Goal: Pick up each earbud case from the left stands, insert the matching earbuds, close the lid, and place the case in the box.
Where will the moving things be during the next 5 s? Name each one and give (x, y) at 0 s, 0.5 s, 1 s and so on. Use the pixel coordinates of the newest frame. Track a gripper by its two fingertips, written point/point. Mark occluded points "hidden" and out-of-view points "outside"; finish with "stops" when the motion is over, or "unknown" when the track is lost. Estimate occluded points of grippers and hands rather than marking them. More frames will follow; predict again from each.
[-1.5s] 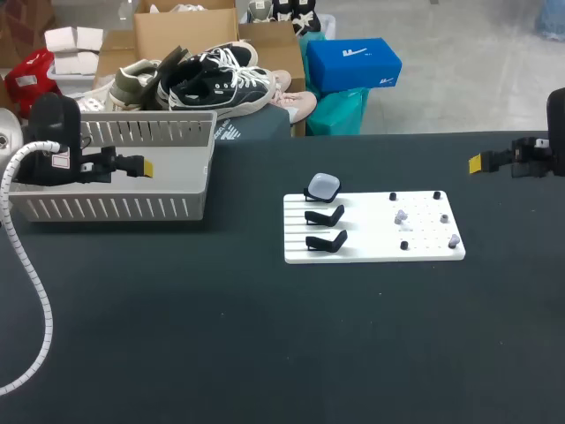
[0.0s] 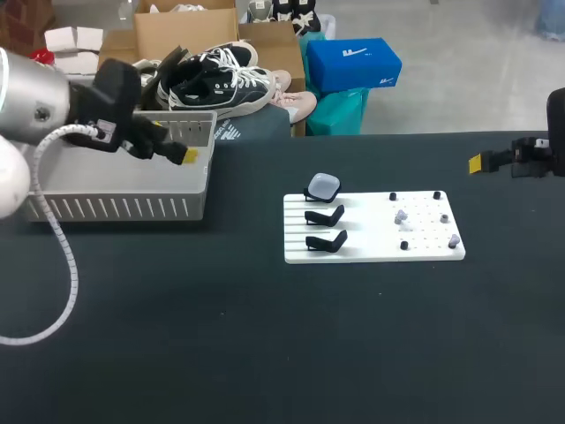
robot's left gripper: (166, 134)/(194, 156) (207, 133)/(216, 170) (244, 142)/(247, 176) (269, 158)/(271, 180) (283, 171)/(284, 184) (290, 171)/(292, 190) (300, 175)/(303, 195) (310, 177)/(313, 195) (316, 177)/(320, 200) (318, 178)/(321, 199) (319, 182)/(321, 195)

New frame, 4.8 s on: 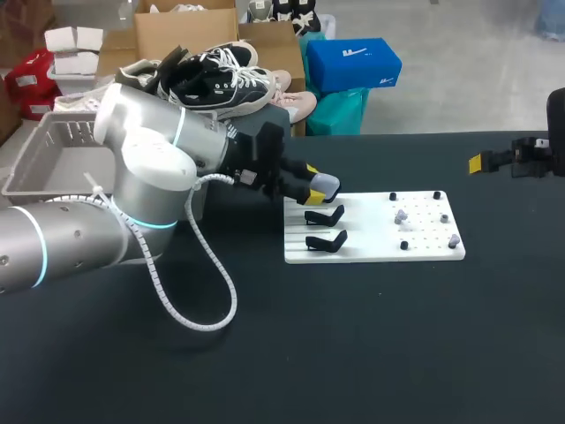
lavender earbud case: (324, 186) (323, 183) (323, 165) (324, 167) (324, 178) (323, 180) (333, 182) (343, 186) (348, 190) stops
robot's left gripper: (319, 179)/(322, 198) (320, 183)/(321, 191) (316, 164)/(317, 172) (324, 160)/(324, 171) (321, 175)/(321, 188) (320, 176)/(321, 188) (326, 178)/(327, 191) (343, 183)/(344, 194) (349, 188)/(349, 200) stops
robot's right gripper: (473, 167)/(512, 171) (473, 167)/(512, 171) (473, 167)/(512, 171) (473, 167)/(512, 171) (473, 167)/(512, 171) (473, 167)/(512, 171) (473, 167)/(512, 171) (467, 173)/(506, 175) (450, 194)/(484, 189) (427, 214)/(459, 199) (392, 206)/(427, 189)

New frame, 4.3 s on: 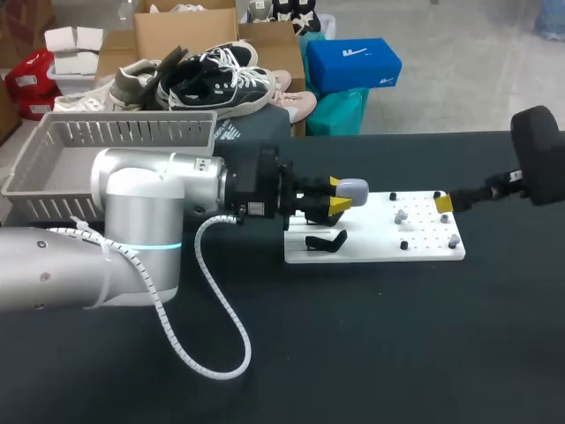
robot's right gripper: (439, 206)/(471, 195) (405, 211)/(439, 195) (376, 204)/(412, 186) (362, 202)/(399, 185) (358, 203)/(396, 185) (356, 202)/(395, 185) (356, 201)/(395, 183) (357, 200)/(397, 183) (357, 199)/(397, 181) (357, 191)/(397, 174) (368, 165)/(409, 143)

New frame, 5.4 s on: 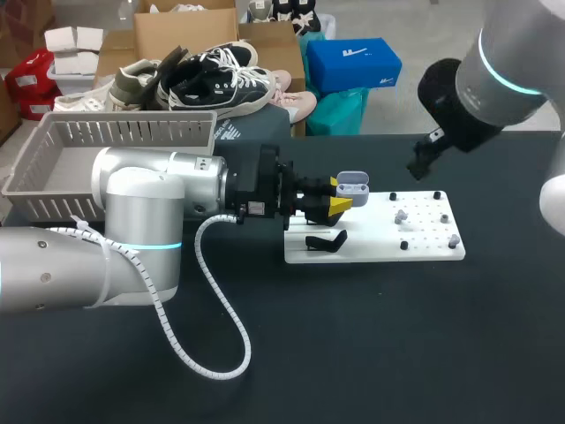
robot's right gripper: (419, 175)/(463, 146) (446, 216)/(494, 187) (446, 235)/(486, 213) (446, 248)/(470, 236) (450, 245)/(468, 236) (452, 245)/(467, 237) (456, 246)/(465, 241) (456, 244)/(463, 240) (456, 234)/(464, 230) (445, 205)/(453, 200) (406, 188)/(413, 182)

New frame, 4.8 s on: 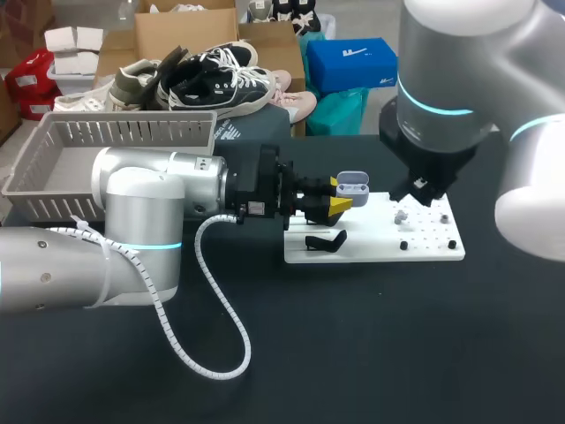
lavender earbud: hidden hidden hidden hidden (394, 184) (395, 183) (392, 182) (385, 183) (378, 182) (368, 179) (360, 179)
robot's right gripper: (427, 198)/(434, 192) (384, 185)/(390, 178) (377, 185)/(383, 178) (377, 185)/(383, 178) (385, 186)/(394, 182) (394, 186)/(403, 183) (391, 177)/(401, 176) (380, 183)/(390, 184) (376, 184)/(386, 184) (362, 177)/(372, 178) (358, 182)/(367, 182)

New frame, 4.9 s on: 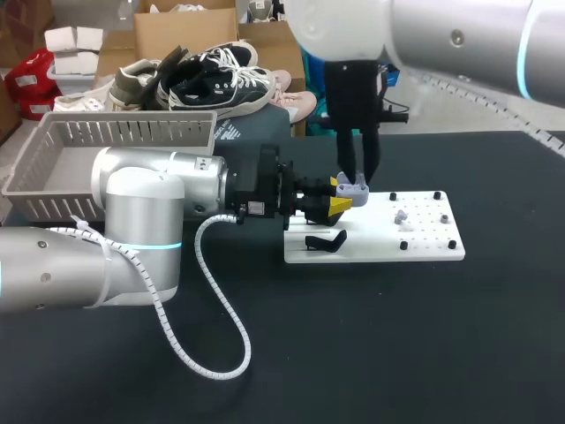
lavender earbud case: (352, 190) (352, 190) (352, 190) (352, 190) (352, 190) (352, 190) (352, 190) (352, 190) (352, 190) (352, 191) (341, 196)
lavender earbud: (360, 179) (360, 180) (360, 180) (361, 181) (360, 183) (359, 186) (360, 187) (360, 187) (360, 187) (361, 189) (350, 195)
robot's left gripper: (350, 190)/(350, 202) (350, 190)/(350, 202) (350, 190)/(350, 202) (350, 191)/(350, 202) (349, 191)/(350, 202) (349, 190)/(350, 202) (349, 191)/(350, 202) (349, 190)/(350, 202) (349, 190)/(350, 202) (350, 191)/(350, 202) (339, 197)/(339, 209)
robot's right gripper: (358, 182)/(367, 182) (358, 181)/(367, 181) (359, 182)/(368, 181) (360, 185)/(369, 185) (360, 186)/(369, 186) (356, 186)/(370, 186) (353, 176)/(373, 176) (373, 169)/(398, 170) (403, 175)/(440, 183) (404, 197)/(429, 207) (401, 203)/(425, 213)

